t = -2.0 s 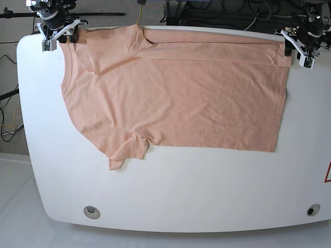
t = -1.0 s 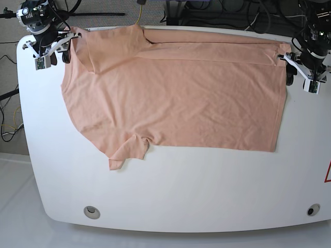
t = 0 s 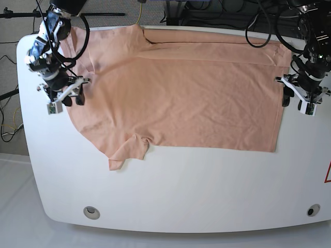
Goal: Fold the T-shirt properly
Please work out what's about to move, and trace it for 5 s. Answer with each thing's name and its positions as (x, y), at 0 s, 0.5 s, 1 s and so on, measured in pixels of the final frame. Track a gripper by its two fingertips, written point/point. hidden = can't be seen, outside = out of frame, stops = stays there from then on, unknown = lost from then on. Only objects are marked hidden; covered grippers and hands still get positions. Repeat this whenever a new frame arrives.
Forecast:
robot's left gripper: (299, 110)/(285, 107) (284, 119)/(271, 116) (288, 129)/(276, 127) (293, 135)/(281, 133) (294, 136)/(281, 134) (297, 140)/(285, 140) (297, 141)/(286, 141) (299, 146)/(288, 146) (288, 140)/(276, 140) (291, 138)/(279, 139) (293, 144)/(281, 144)
robot's right gripper: (84, 105)/(73, 106) (105, 117)/(95, 119) (102, 127)/(93, 129) (94, 143)/(84, 143) (102, 144)/(91, 144) (114, 143)/(103, 143) (113, 144)/(102, 144) (112, 144)/(101, 144) (118, 143)/(106, 143) stops

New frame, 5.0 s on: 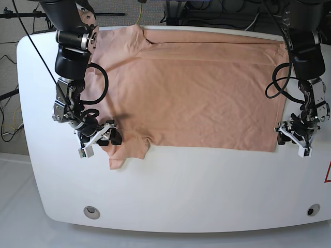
robot's left gripper: (293, 144)/(281, 144) (290, 140)/(279, 140) (285, 141)/(273, 142) (283, 142)/(271, 142) (281, 141)/(270, 141) (280, 141)/(270, 142) (279, 142)/(271, 142) (276, 141)/(275, 141) (276, 140)/(276, 140) stops

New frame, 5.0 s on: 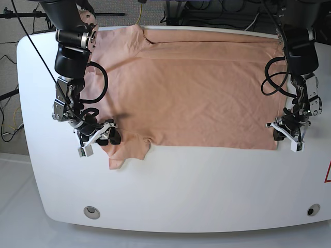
robot's right gripper: (119, 142)/(108, 143) (116, 145)/(111, 145) (112, 164)/(100, 163) (113, 160)/(101, 158) (105, 157)/(92, 154) (112, 153)/(103, 153) (116, 153)/(111, 152) (112, 151)/(112, 151) (109, 155)/(108, 156) (105, 149)/(104, 149) (105, 142)/(104, 143)

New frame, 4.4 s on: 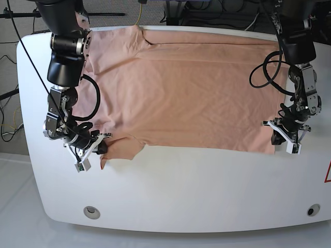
peach T-shirt: (170, 91) (170, 87) (170, 84) (170, 80) (171, 76) (173, 71) (174, 69) stops
robot's left gripper: (275, 145)/(275, 145) (276, 137)/(276, 137) (274, 122)/(274, 122) (276, 121)/(275, 121) (278, 115)/(278, 115) (280, 106)/(280, 105) (282, 101)/(282, 101) (283, 95)/(283, 95) (283, 88)/(282, 88) (284, 92)/(284, 92) (286, 92)/(283, 91)
robot's right gripper: (105, 152)/(105, 152) (105, 143)/(105, 144) (103, 135)/(102, 135) (97, 127)/(96, 127) (96, 115)/(95, 115) (95, 100)/(95, 100) (96, 95)/(95, 95) (97, 91)/(96, 92) (97, 87)/(96, 87) (101, 84)/(88, 91) (99, 85)/(87, 92)

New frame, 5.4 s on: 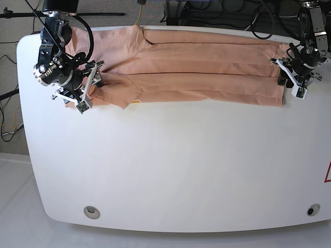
robot's left gripper: (287, 88)/(280, 86) (290, 91)/(280, 88) (286, 87)/(285, 87) (300, 97)/(287, 93) (295, 94)/(286, 91) (291, 97)/(283, 95) (290, 92)/(275, 89) (283, 92)/(276, 90) (282, 96)/(276, 94) (286, 99)/(273, 96) (290, 101)/(270, 97)
robot's right gripper: (101, 87)/(87, 95) (101, 90)/(87, 97) (95, 92)/(94, 92) (98, 91)/(91, 95) (101, 86)/(94, 90) (103, 92)/(96, 96) (99, 86)/(92, 89) stops

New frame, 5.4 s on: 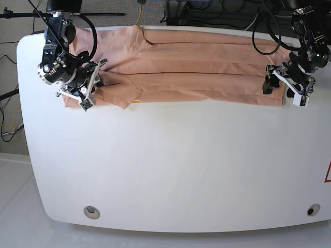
robot's left gripper: (288, 98)/(267, 94) (288, 96)/(266, 93) (283, 93)/(268, 90) (277, 95)/(271, 94) (276, 95)/(272, 95) (272, 95)/(270, 94) (273, 96)/(271, 96) (275, 97)/(274, 96) (274, 96)/(272, 96) (275, 99)/(274, 99) (276, 105)/(272, 104)
robot's right gripper: (101, 86)/(94, 90) (102, 86)/(95, 90) (102, 86)/(95, 91) (102, 86)/(95, 91) (102, 86)/(95, 91) (103, 86)/(96, 91) (103, 86)/(96, 90) (105, 88)/(98, 91) (105, 91)/(98, 95) (107, 97)/(100, 100) (107, 96)/(100, 99)

